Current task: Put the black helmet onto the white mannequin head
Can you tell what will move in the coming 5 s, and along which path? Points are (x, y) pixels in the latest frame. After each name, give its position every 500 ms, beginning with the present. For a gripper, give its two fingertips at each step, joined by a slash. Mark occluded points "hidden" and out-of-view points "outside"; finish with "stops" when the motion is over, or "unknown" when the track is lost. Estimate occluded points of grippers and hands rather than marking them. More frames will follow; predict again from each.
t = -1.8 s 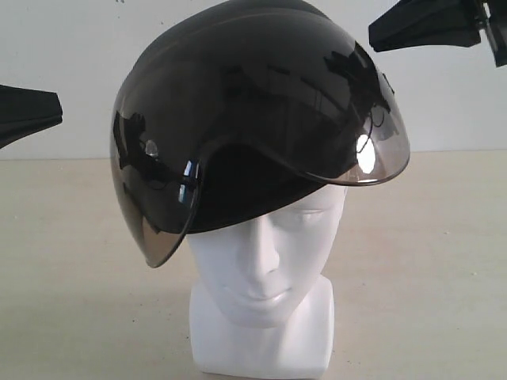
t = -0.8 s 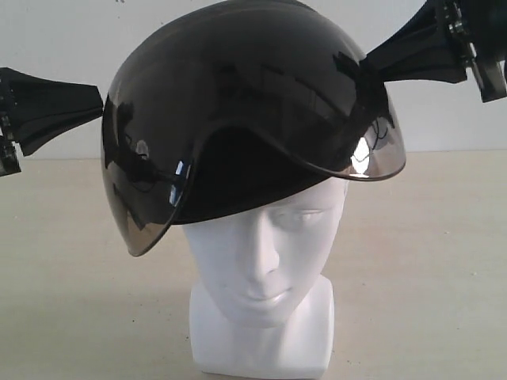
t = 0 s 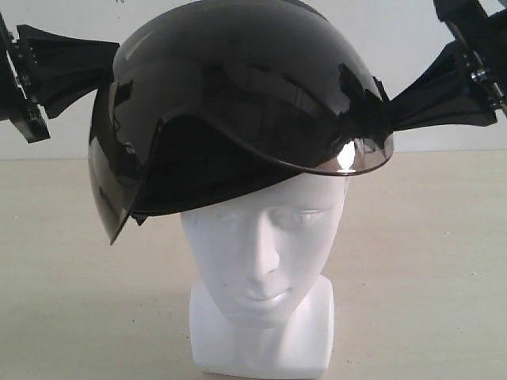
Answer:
black helmet with tinted visor: (234, 105) (228, 106) (228, 106) (228, 106) (234, 97) (240, 91) (249, 99) (252, 101) (252, 101) (252, 101) (253, 108)
left gripper: (116, 55)/(115, 69) (120, 53)/(118, 67) (120, 52)/(118, 66) (122, 48)/(120, 63) (120, 39)/(120, 52) (118, 29)/(119, 42) (115, 22)/(119, 36) (114, 14)/(116, 27) (112, 7)/(113, 17) (129, 1)/(130, 10) (169, 14)/(169, 28)
right gripper: (391, 112)/(393, 124) (385, 25)/(388, 36) (374, 0)/(376, 1) (339, 21)/(342, 33) (363, 63)/(367, 75) (383, 95)/(388, 107) (388, 84)/(392, 94) outside outside (349, 0)/(353, 6) (305, 6)/(307, 17)

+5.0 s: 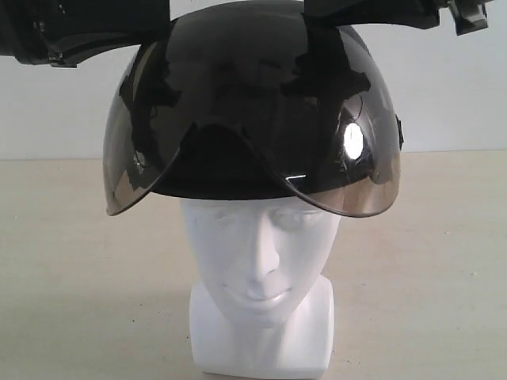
black helmet with tinted visor: (253, 108) (253, 116) (255, 123) (257, 135) (261, 146) (262, 156) (260, 155) (260, 154) (259, 159) (258, 163) (257, 163)
left gripper: (169, 14)/(169, 28) (177, 14)/(177, 28) (177, 21)/(176, 35) (173, 36)/(173, 48) (175, 79)/(174, 91) (176, 120)/(174, 130) (174, 139)/(172, 148) (171, 154)/(169, 161) (140, 118)/(139, 126) (105, 76)/(105, 85) (108, 77)/(107, 87)
right gripper: (305, 6)/(307, 17) (307, 16)/(311, 29) (305, 31)/(309, 44) (303, 48)/(307, 62) (300, 90)/(305, 102) (300, 129)/(305, 140) (308, 166)/(314, 177) (318, 201)/(323, 211) (361, 161)/(366, 169) (406, 118)/(410, 126) (409, 114)/(412, 122)

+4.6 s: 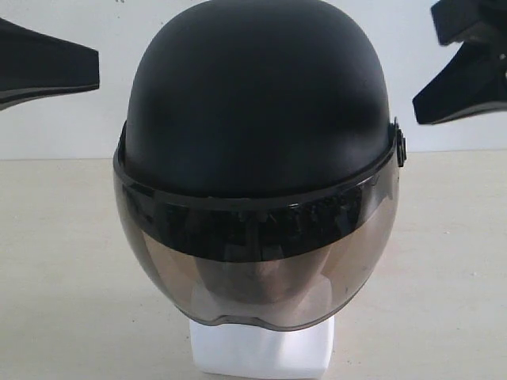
left gripper: (98, 67)/(98, 77) (110, 80)/(110, 89) (121, 92)/(121, 101) (130, 101)/(129, 110) (125, 97)/(125, 107) (117, 90)/(117, 100) (106, 81)/(106, 90) (66, 82)/(67, 92) (62, 168)/(63, 176) (60, 203)/(60, 209) (58, 203)/(58, 209)
right gripper: (415, 109)/(418, 117) (407, 116)/(410, 123) (399, 122)/(402, 130) (393, 128)/(396, 135) (394, 130)/(397, 138) (409, 125)/(412, 133) (433, 115)/(436, 123) outside outside outside outside

